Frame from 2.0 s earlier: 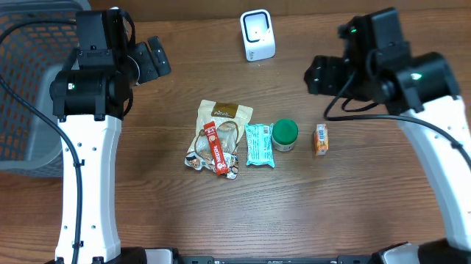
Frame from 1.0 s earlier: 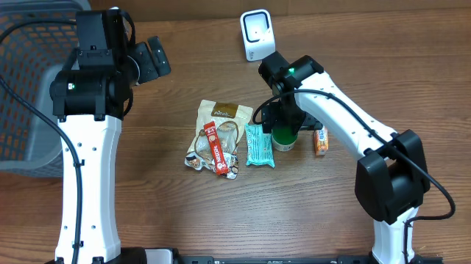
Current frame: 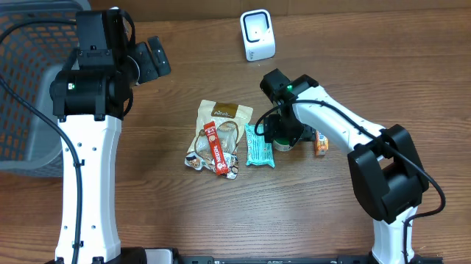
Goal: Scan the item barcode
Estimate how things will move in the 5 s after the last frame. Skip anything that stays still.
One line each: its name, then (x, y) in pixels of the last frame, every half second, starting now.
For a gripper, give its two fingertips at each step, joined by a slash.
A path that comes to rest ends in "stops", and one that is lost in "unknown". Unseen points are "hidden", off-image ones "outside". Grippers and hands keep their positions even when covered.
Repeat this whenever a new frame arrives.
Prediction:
green-lidded jar: (285, 135) (285, 135) (287, 137) (292, 142) (288, 153) (283, 158) (284, 147) (286, 117) (286, 62) (280, 15) (269, 6)
robot's right gripper: (272, 141)/(301, 140) (274, 141)/(297, 140) (274, 138)/(296, 137) (281, 133)/(304, 139) (275, 150)/(296, 163) (271, 152)/(290, 169) (270, 150)/(289, 167) (278, 120)/(299, 128) (278, 68)/(300, 73) (273, 13)/(298, 13) (259, 11)/(281, 9)

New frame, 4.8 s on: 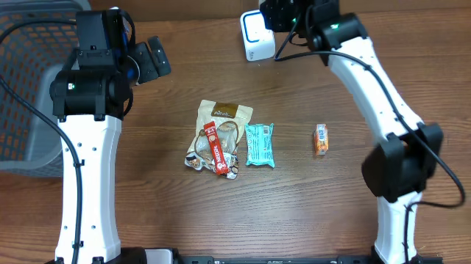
green-lidded jar: (271, 6) (265, 7) (260, 7) (259, 9) (258, 4) hidden (388, 84) (382, 121) (380, 131) stops
robot's right gripper: (264, 8)/(287, 7) (253, 9)/(273, 6) (251, 7)/(271, 3) (252, 15)/(270, 12) (251, 9)/(270, 5) (258, 1)/(278, 0) (368, 55)/(393, 65) (373, 119)/(394, 130) (366, 131)/(395, 145) (361, 111)/(393, 123) (337, 126)/(378, 131)

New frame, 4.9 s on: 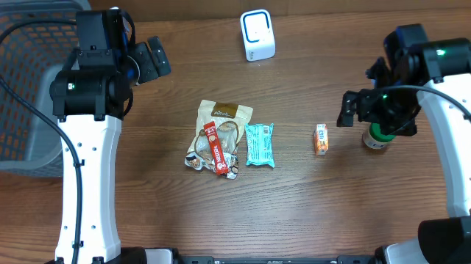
small orange packet: (321, 139) (321, 139) (321, 139) (321, 139) (321, 139) hidden (321, 139) (321, 139) (321, 139) (318, 140) (311, 140)
robot's right gripper: (341, 124)/(381, 131) (335, 127)/(376, 132) (339, 141)/(381, 146) (326, 119)/(361, 130) (313, 137)/(343, 140) (314, 143)/(343, 145) (316, 141)/(336, 142) (314, 140)/(327, 141) (325, 132)/(326, 132) (329, 141)/(329, 141) (312, 140)/(318, 140)

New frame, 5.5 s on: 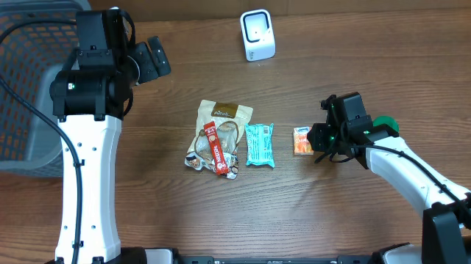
small orange packet: (303, 141) (303, 141) (303, 141) (303, 141) (303, 141) (305, 142) (313, 130) (315, 124) (311, 129) (308, 128) (323, 55)
robot's right gripper: (309, 137)/(319, 138) (308, 137)/(321, 137) (308, 135)/(321, 135) (309, 135)/(319, 135) (307, 143)/(317, 143) (309, 144)/(310, 144) (320, 128)/(320, 128) (326, 126)/(326, 126) (326, 126)/(326, 126) (313, 134)/(313, 134) (332, 57)/(332, 57)

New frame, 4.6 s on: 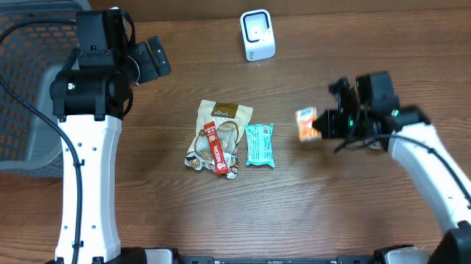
small orange packet: (308, 125) (314, 47) (279, 15) hidden hidden hidden hidden hidden (329, 114) (344, 126) (359, 131)
robot's right gripper: (315, 126)/(315, 126) (327, 41)/(327, 41) (283, 18)/(283, 18) (270, 18)/(270, 18) (266, 18)/(266, 18) (265, 21)/(265, 21) (276, 26)/(276, 26) (341, 59)/(341, 59) (335, 111)/(335, 111) (351, 126)/(351, 126) (367, 130)/(367, 130)

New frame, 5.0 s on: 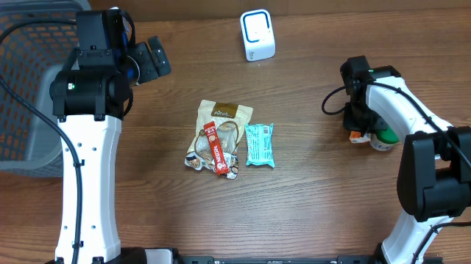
small orange packet: (359, 131) (351, 126) (346, 123) stops
teal packet: (260, 145) (260, 145) (260, 145) (260, 145) (260, 145) hidden hidden (280, 148) (290, 147) (294, 147) (294, 148)
robot's right gripper: (367, 130)/(367, 130) (368, 127)/(368, 127) (345, 125)/(361, 128) (320, 117)/(335, 120) (259, 138)/(274, 138) (253, 154)/(262, 154) (252, 155)/(263, 156) (280, 162)/(296, 159) (273, 143)/(293, 139) (288, 149)/(307, 156) (291, 149)/(302, 164)

